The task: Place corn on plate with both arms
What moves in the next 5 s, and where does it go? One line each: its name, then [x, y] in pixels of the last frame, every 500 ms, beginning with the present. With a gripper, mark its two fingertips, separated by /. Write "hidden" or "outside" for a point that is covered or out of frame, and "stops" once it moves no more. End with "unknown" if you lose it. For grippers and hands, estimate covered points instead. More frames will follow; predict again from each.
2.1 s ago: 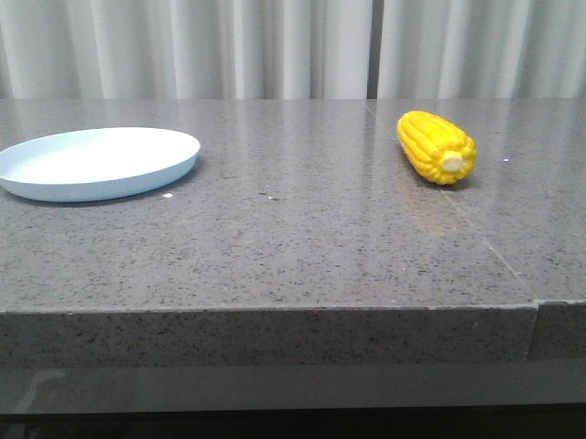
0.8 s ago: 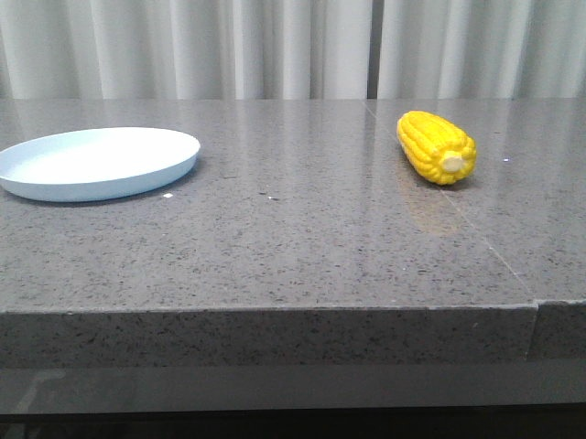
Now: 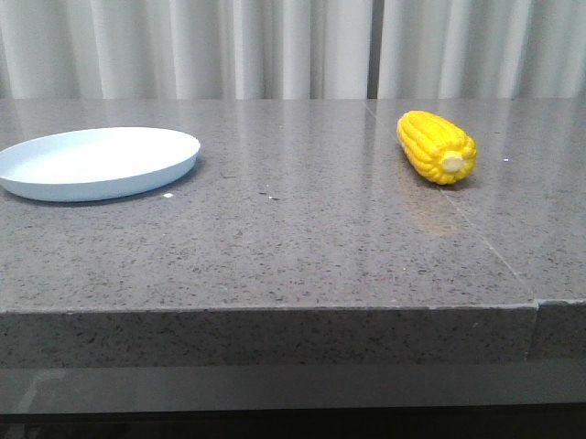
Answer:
light blue plate: [98, 164] [98, 164] [98, 164] [98, 164] [98, 164] [101, 164] [105, 163] [162, 142] [241, 142] [253, 169] [253, 169]
robot's left gripper: outside outside outside outside outside/[5, 94] outside/[38, 164] [11, 154]/[16, 154] [72, 81]/[74, 81] [167, 122]/[168, 122] [134, 89]/[162, 86] outside

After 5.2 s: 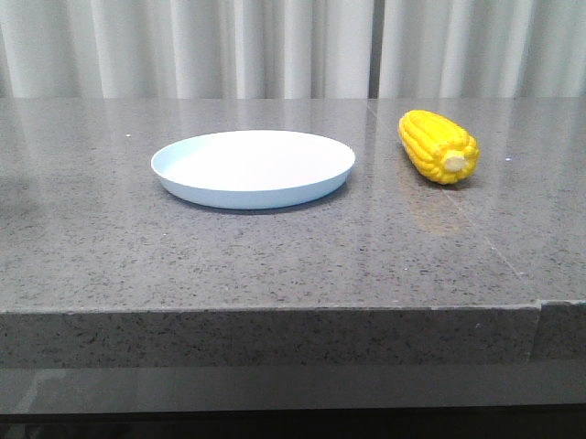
yellow corn cob: [437, 147] [437, 147] [437, 147] [437, 147] [437, 147] [437, 147] [440, 141] [409, 93] [333, 107] [284, 149] [278, 150]
robot's right gripper: outside outside outside outside [524, 36]/outside [406, 108]/[462, 125] [411, 131]/[447, 141] [396, 45]/[433, 63] [270, 87]/[309, 107] [259, 125]/[299, 144] [257, 70]/[316, 103]

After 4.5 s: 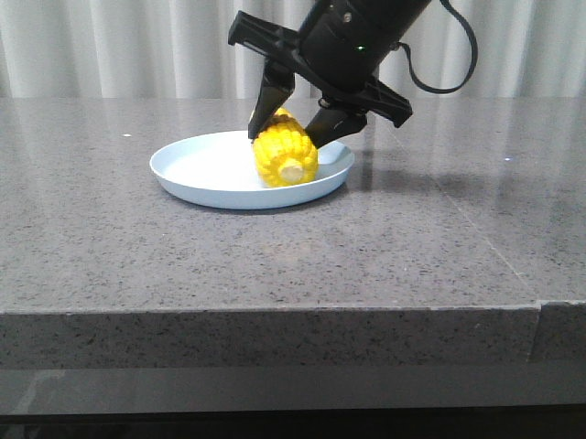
robot's right gripper: [260, 125]/[298, 143] [253, 82]/[312, 113] outside outside outside outside outside stops

